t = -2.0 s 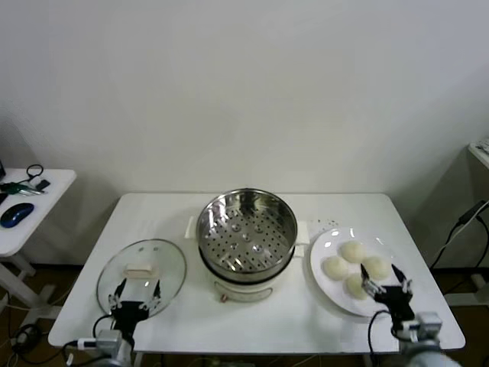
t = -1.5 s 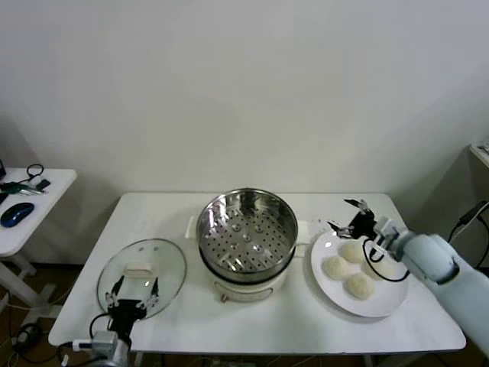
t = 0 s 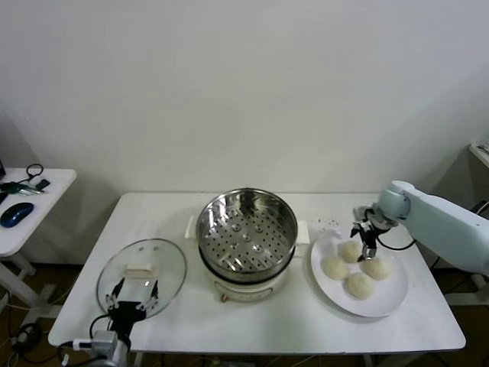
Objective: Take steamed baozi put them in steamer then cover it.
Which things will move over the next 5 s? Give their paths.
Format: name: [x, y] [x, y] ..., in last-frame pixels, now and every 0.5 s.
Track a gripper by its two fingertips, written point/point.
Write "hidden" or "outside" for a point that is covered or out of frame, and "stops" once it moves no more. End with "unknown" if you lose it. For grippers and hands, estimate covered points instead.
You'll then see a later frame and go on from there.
white baozi: [352, 252] [351, 251] [347, 229] [287, 182] [257, 193] [244, 214] stops
robot's right gripper: [354, 239]/[361, 264] [353, 243]/[358, 259] [342, 210]/[349, 226] [262, 172]/[280, 182] [239, 203]/[258, 205] [240, 214]/[258, 216] [240, 214]/[267, 219] [305, 188]/[329, 208] [348, 239]/[361, 267] [345, 254]/[353, 283] [339, 252]/[344, 279]

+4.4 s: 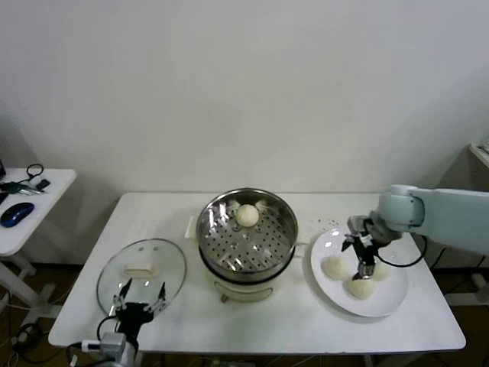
white baozi: [335, 268] [335, 268] [335, 267] [335, 264] [328, 219] [266, 204] [226, 222] [219, 233] stops
robot's right gripper: [346, 254]/[355, 283] [340, 251]/[345, 278] [340, 257]/[343, 278] [340, 254]/[343, 272] [329, 200]/[332, 218] [257, 195]/[260, 215] [226, 216]/[229, 235] [224, 220]/[228, 244] [243, 205]/[250, 232] [339, 219]/[349, 247] [370, 261]/[378, 291]

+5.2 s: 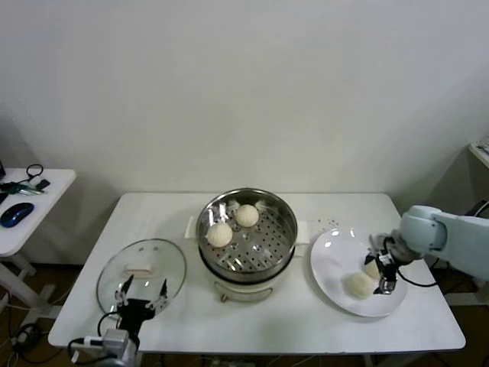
white baozi: [360, 285] [359, 285] [358, 277] [342, 237] [280, 193] [238, 236] [236, 256] [241, 258] stops
robot's left gripper: [135, 274]/[167, 277] [135, 273]/[167, 277] [137, 273]/[169, 278] [136, 273]/[168, 278] [131, 271]/[164, 275] [127, 271]/[160, 275] stops
robot's right gripper: [370, 269]/[378, 298] [363, 273]/[369, 302] [359, 274]/[364, 295] [340, 210]/[350, 229] [255, 192]/[275, 204] [230, 238]/[253, 243] [230, 253]/[253, 257] [231, 250]/[261, 255] [284, 195]/[309, 213] [363, 217]/[378, 242] [378, 244]/[389, 270]

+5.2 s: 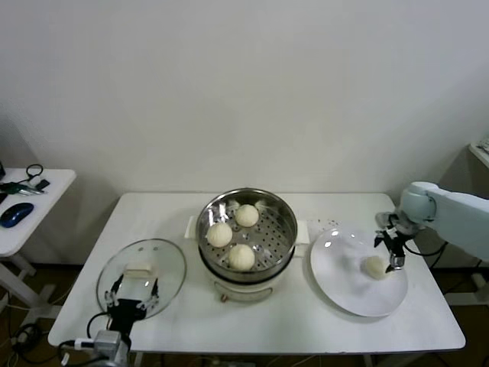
white baozi: [377, 267] [375, 266] [371, 263] [329, 205] [269, 212] [268, 226] [267, 235] stops
robot's left gripper: [125, 273]/[158, 277] [127, 273]/[160, 277] [128, 271]/[161, 275] [129, 267]/[162, 271] [125, 265]/[158, 269] [124, 265]/[158, 269] [123, 266]/[157, 270] [116, 261]/[150, 264] [108, 252]/[143, 256] [87, 248]/[123, 254] [94, 257]/[117, 268]
robot's right gripper: [380, 250]/[391, 275] [379, 256]/[388, 281] [372, 252]/[380, 273] [322, 193]/[329, 215] [271, 206]/[280, 228] [270, 224]/[279, 246] [264, 204]/[273, 231] [278, 148]/[268, 174] [339, 149]/[316, 166] [373, 228]/[346, 237] [374, 275]/[345, 281]

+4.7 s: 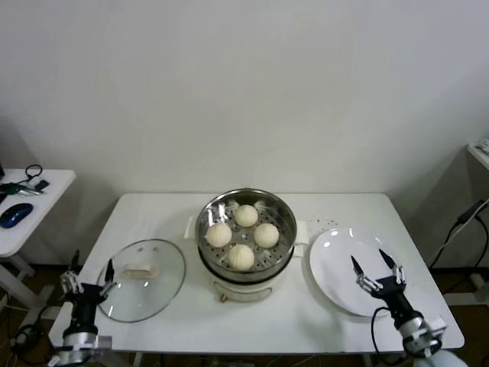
glass lid with white handle: [141, 280] [141, 280] [141, 280] [142, 279] [139, 271] [130, 253] [127, 228] [165, 214] [211, 209] [237, 216] [246, 226]
robot's left gripper: [79, 249]/[112, 257] [107, 262]/[124, 274] [123, 258]/[134, 271] [131, 251]/[138, 263] [137, 256]/[139, 259] [128, 239]/[129, 240] [116, 203]/[118, 205] [153, 184]/[154, 186] [205, 180]/[206, 182] [230, 183]/[231, 185] [241, 200]/[241, 202]
robot's right gripper: [377, 255]/[349, 262] [374, 282]/[344, 288] [376, 291]/[345, 296] [378, 291]/[346, 297] [377, 288]/[345, 294] [377, 285]/[345, 292] [374, 282]/[341, 290] [374, 278]/[341, 285] [383, 284]/[350, 290] [392, 282]/[359, 287] [391, 282]/[359, 287]

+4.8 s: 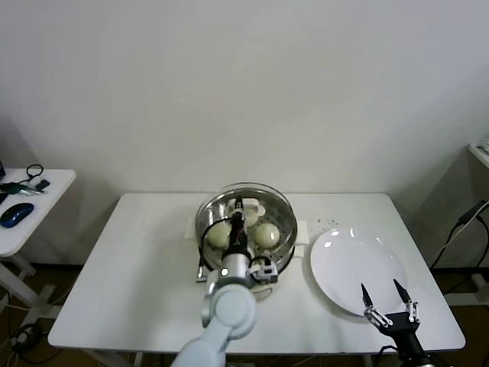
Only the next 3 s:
robot's left gripper: [240, 194]/[240, 196] [243, 203]/[243, 205] [244, 206]/[244, 208] [240, 200]/[243, 213] [203, 199]/[219, 221] [121, 225]/[153, 238] [109, 260]/[142, 262]

